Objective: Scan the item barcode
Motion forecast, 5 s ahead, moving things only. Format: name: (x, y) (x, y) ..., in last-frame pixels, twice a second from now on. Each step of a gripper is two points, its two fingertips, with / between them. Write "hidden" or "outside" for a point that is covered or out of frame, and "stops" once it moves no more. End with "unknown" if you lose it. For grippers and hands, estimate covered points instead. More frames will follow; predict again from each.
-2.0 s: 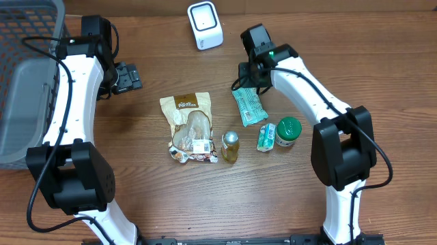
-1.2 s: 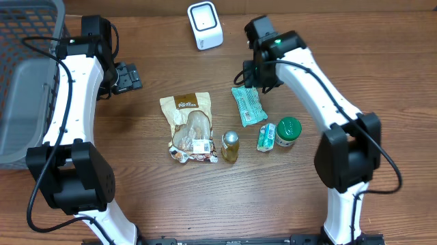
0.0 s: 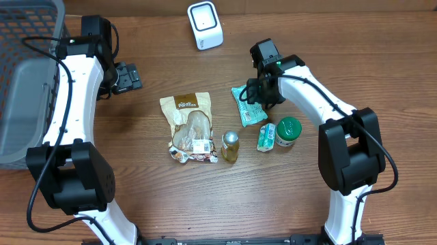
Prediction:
teal wipes packet: (249, 105) (244, 105) (234, 106) (231, 107) (231, 107) (231, 107) (230, 107) (228, 107) (223, 111) stops
robot's right gripper: (251, 98)/(267, 98) (239, 105)/(253, 106) (226, 114)/(240, 114) (234, 95)/(250, 94) (233, 92)/(246, 92) (222, 93)/(235, 93) (238, 81)/(253, 83) (230, 91)/(244, 93) (218, 91)/(232, 91) (222, 79)/(238, 78) (192, 99)/(210, 95)

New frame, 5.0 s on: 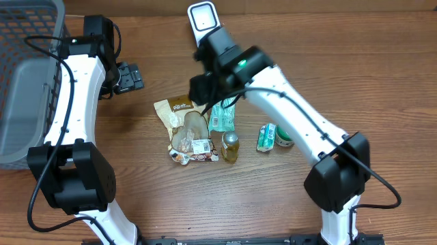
robot's right gripper: (192, 99)/(210, 95) (179, 119)/(199, 114) (181, 123)/(198, 119) (189, 112)/(204, 110) (184, 118)/(200, 116) (177, 132)/(192, 128) (177, 125)/(195, 120) (171, 150)/(188, 143) (171, 120)/(192, 111) (243, 90)/(273, 89) (256, 83)/(282, 84)

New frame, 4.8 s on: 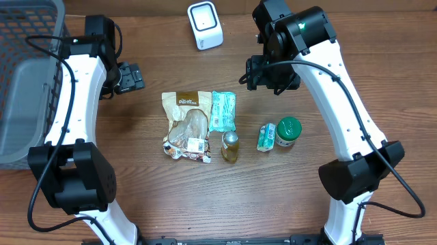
robot's right gripper: (251, 86)/(276, 87) (265, 82)/(293, 83) (242, 109)/(269, 107) (225, 122)/(252, 118) (223, 130)/(249, 125) (213, 139)/(241, 132) (216, 139)/(247, 132) (220, 143)/(245, 138) (221, 143)/(243, 139) stops

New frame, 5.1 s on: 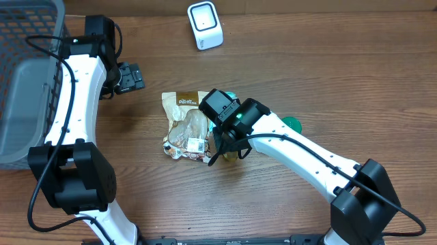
yellow bottle with silver cap: (230, 146) (230, 146) (230, 146) (230, 146) (230, 146) (233, 144) (228, 123) (222, 122) stops
robot's right gripper: (224, 144)/(241, 141) (223, 146)/(241, 142) (224, 145)/(239, 142) (223, 146)/(240, 142) (224, 147)/(240, 143) (229, 144)/(241, 143) (234, 115)/(242, 116) (236, 120)/(238, 120) stops

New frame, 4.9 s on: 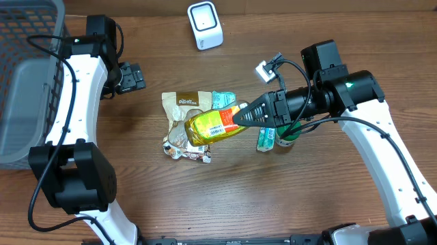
yellow bottle with silver cap: (221, 123) (224, 122) (234, 119) (247, 84) (253, 52) hidden hidden hidden (208, 10) (212, 10) hidden
robot's right gripper: (236, 120)/(237, 120) (236, 120)/(237, 120) (245, 117)/(251, 116) (261, 95)/(269, 93) (235, 36)/(246, 31) (211, 24)/(218, 17) (205, 17)/(211, 9) (204, 17)/(209, 9) (207, 19)/(211, 12) (210, 21)/(214, 14) (239, 9)/(247, 3)

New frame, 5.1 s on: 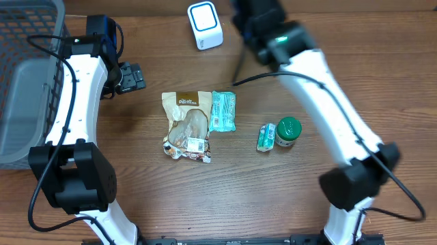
yellow bottle with silver cap: hidden (321, 65) (325, 87) (325, 92) stops
robot's right gripper: (258, 12)/(268, 7) (315, 57)/(325, 58) (323, 87)/(332, 89) (321, 88)/(332, 90) (311, 82)/(344, 90) (309, 59)/(343, 67) (251, 84)/(278, 85) (241, 106)/(268, 109) (253, 131)/(270, 135) (259, 135)/(273, 138) (266, 134)/(278, 138)

